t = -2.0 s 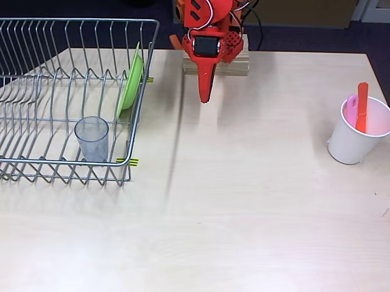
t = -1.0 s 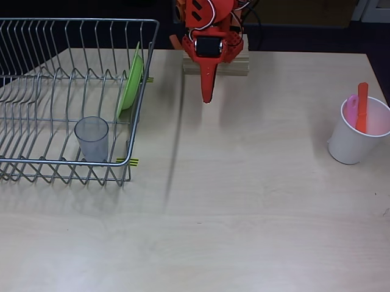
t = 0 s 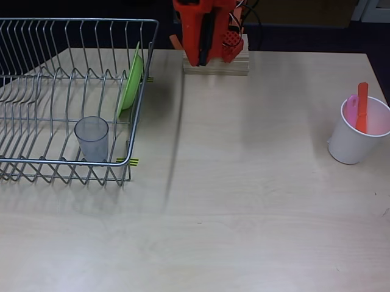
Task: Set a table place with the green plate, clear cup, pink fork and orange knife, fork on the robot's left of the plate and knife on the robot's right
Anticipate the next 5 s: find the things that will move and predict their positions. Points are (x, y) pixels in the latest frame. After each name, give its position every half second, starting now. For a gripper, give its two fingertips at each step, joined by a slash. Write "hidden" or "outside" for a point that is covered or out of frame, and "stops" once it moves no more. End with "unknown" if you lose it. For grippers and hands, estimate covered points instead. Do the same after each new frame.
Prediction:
green plate: (130, 82) (130, 82) (130, 82) (130, 82) (129, 76) (127, 69) (152, 72) (194, 80) (214, 113) (217, 134) (222, 138)
gripper: (201, 68)/(201, 68) (176, 56)/(161, 53) (154, 54)/(134, 47) (143, 61)/(123, 54) (139, 64)/(132, 62) (130, 58)/(130, 58) (123, 25)/(123, 25) (207, 47)/(207, 47) (225, 102)/(224, 102) (252, 141)/(252, 141) (275, 153)/(262, 152)

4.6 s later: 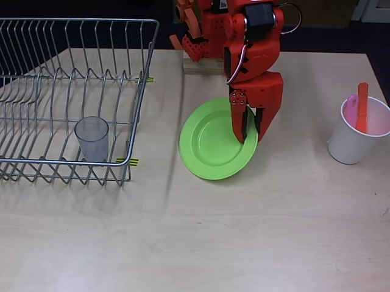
green plate: (218, 139) (224, 138) (229, 137) (232, 136) stops
clear cup: (93, 141) (93, 141) (93, 141) (93, 141) (93, 141) (93, 141) (93, 141) (93, 141) (94, 141) (93, 142) (77, 129)
gripper: (258, 146)/(257, 146) (281, 155)/(264, 155) (286, 150)/(267, 150) (284, 139)/(264, 142) (259, 112)/(241, 114) (143, 88)/(119, 84) (110, 105)/(69, 101) (112, 124)/(65, 124) (122, 132)/(77, 135) (110, 143)/(85, 145) (93, 130)/(67, 132)

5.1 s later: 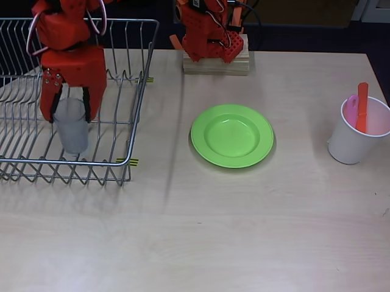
clear cup: (72, 125) (152, 129) (208, 159) (227, 184) (234, 188) (238, 188) (241, 189) stops
gripper: (84, 120)/(57, 120) (141, 96)/(109, 96) (234, 150)/(209, 157) (247, 184)/(223, 191) (256, 182)/(232, 190) (262, 183)/(228, 194) (267, 183)/(233, 195) (270, 184)/(223, 199) (291, 178)/(249, 193) (323, 125)/(283, 135) (357, 49)/(322, 59)

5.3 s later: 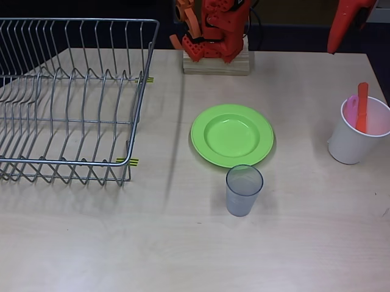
orange knife: (361, 117) (361, 117) (361, 117) (361, 117) (361, 117) (361, 117) (361, 117) (361, 117) (361, 117) (361, 117) (368, 109)
gripper: (355, 40)/(335, 57) (377, 48)/outside (388, 56)/outside (374, 61)/(383, 69) (373, 64)/outside (366, 71)/(375, 80) (366, 70)/(377, 85) (357, 77)/(368, 91) (359, 82)/(368, 93) (362, 87)/(363, 89) (366, 85)/(366, 85)

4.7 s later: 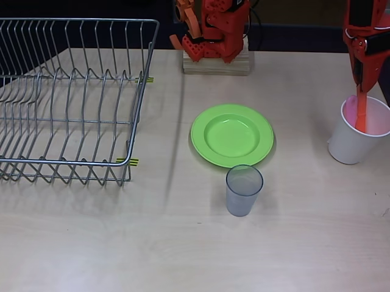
orange knife: (361, 117) (373, 105) (384, 91) (389, 82) hidden (216, 116) (188, 125) (177, 135) (170, 144) (169, 147) (169, 149)
gripper: (361, 89)/(362, 89) (373, 77)/(373, 77) (386, 60)/(386, 60) outside (347, 13)/(347, 13) (219, 82)/(219, 82) (193, 98)/(193, 98) (180, 106)/(180, 106) (186, 109)/(177, 111) (194, 108)/(186, 110) (278, 80)/(277, 86)

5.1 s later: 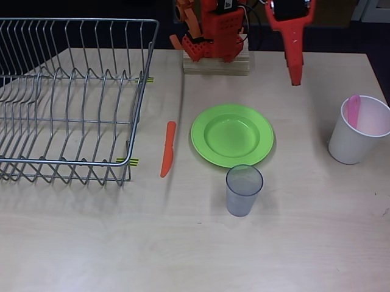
pink fork: (351, 123) (351, 123) (351, 123) (353, 124) (355, 125) (356, 126) (356, 120) (356, 112) (357, 98) (363, 66) (326, 112)
gripper: (296, 81)/(297, 88) (346, 82)/(350, 90) (360, 89)/(364, 94) (360, 96)/(363, 101) (355, 98)/(358, 102) (357, 99)/(362, 105) (360, 99)/(364, 106) (359, 97)/(359, 98) (366, 64)/(367, 65) (367, 32)/(367, 32) (320, 103)/(320, 103)

